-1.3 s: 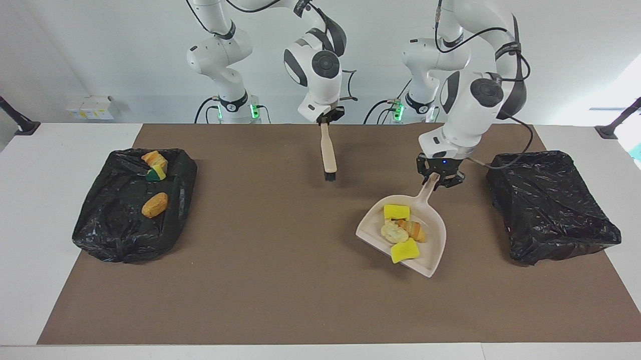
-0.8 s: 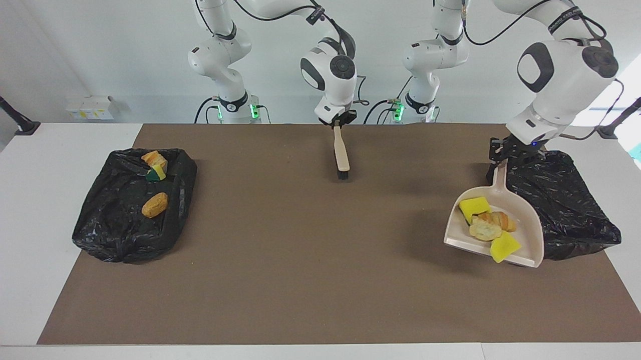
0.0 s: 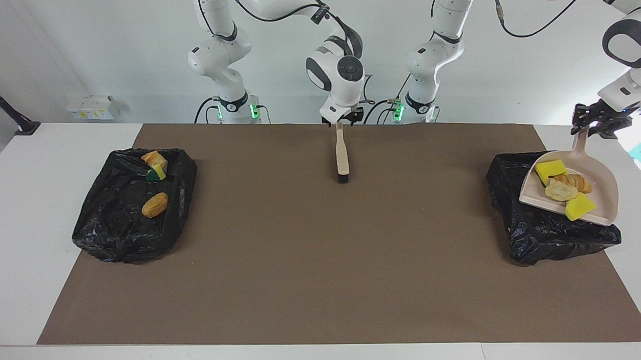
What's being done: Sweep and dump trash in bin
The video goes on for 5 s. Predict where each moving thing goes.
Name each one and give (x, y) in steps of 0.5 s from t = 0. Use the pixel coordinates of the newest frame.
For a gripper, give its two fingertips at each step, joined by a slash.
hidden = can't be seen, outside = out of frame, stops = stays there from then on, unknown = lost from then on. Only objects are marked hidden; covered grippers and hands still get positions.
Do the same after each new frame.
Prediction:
beige dustpan: (571, 184) (577, 174) (586, 174) (597, 176) (605, 175) (607, 176) (594, 184) (538, 212) (455, 237) (381, 251) (346, 251)
yellow sponge: (550, 170) (559, 160) (558, 165) (557, 172) (559, 175) (543, 185) stops
yellow sponge: (580, 207) (567, 201) (555, 206) stops
golden croissant: (574, 182) (576, 176) (566, 184) (553, 193) (553, 193) (553, 194) hidden (553, 194) stops
pale pastry piece: (561, 190) (558, 182) (547, 187) (535, 194) stops
robot's left gripper: (574, 133)/(586, 135) (606, 115)/(618, 119) (623, 124)/(635, 130) outside outside outside outside (548, 158)/(563, 161) (450, 179)/(462, 181) (377, 202)/(387, 204) (348, 202)/(358, 204)
robot's right gripper: (331, 126)/(350, 125) (318, 127)/(343, 125) (277, 134)/(306, 129) (223, 149)/(257, 141) (174, 150)/(213, 148) (126, 146)/(166, 147) (143, 137)/(179, 139) stops

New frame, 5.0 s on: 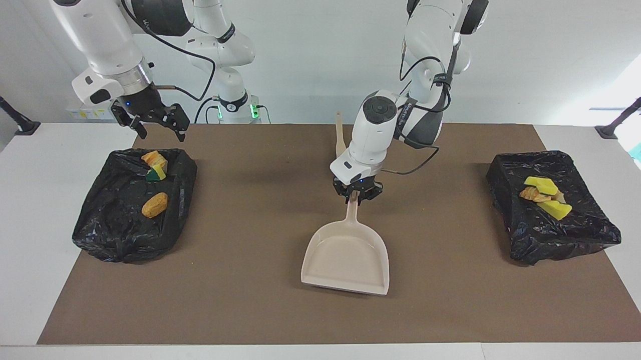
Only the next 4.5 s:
robot's left gripper: (348, 202)/(358, 204) (340, 210)/(349, 211) (343, 208)/(366, 209) (402, 188)/(433, 186) (459, 169)/(491, 168) (494, 139)/(528, 138) (497, 117)/(532, 117) stops

